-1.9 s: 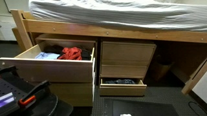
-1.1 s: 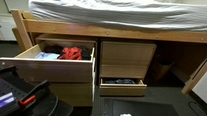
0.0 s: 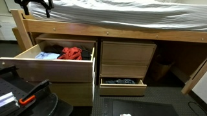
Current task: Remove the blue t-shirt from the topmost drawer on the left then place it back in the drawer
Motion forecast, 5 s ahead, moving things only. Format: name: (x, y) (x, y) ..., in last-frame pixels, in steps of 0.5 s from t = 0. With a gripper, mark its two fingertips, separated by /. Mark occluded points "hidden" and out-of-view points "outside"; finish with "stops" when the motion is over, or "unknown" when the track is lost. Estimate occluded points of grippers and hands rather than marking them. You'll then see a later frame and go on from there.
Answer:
gripper: (49, 17)/(29, 15) (50, 21)/(32, 20) (39, 33)/(23, 34) (39, 34)/(24, 35) (42, 45)/(28, 47) (44, 49)/(31, 51) (46, 54)/(34, 56) (48, 60)/(37, 62) (51, 61)/(41, 62) (51, 60)/(41, 62) (55, 59)/(46, 61)

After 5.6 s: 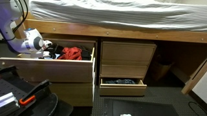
light blue t-shirt: (48, 59) (48, 58) (49, 58) (50, 53) (50, 39) (46, 25) (41, 10) hidden hidden hidden hidden
gripper: (55, 60)/(46, 61) (53, 60)/(49, 61) (52, 60)/(50, 60) (56, 50)/(54, 50) (48, 32)/(46, 32) (44, 13)/(43, 14) outside outside outside outside outside

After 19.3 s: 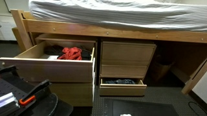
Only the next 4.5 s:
light blue t-shirt: hidden hidden (33, 5) (29, 14) (23, 23) (23, 29) (25, 33) (28, 36) (35, 46) (43, 58)
gripper: outside outside outside outside (21, 7)/(21, 7) (18, 15)/(19, 14) (22, 19)/(22, 19) (24, 22)/(24, 21) (27, 20)/(27, 20) (28, 21)/(27, 18)

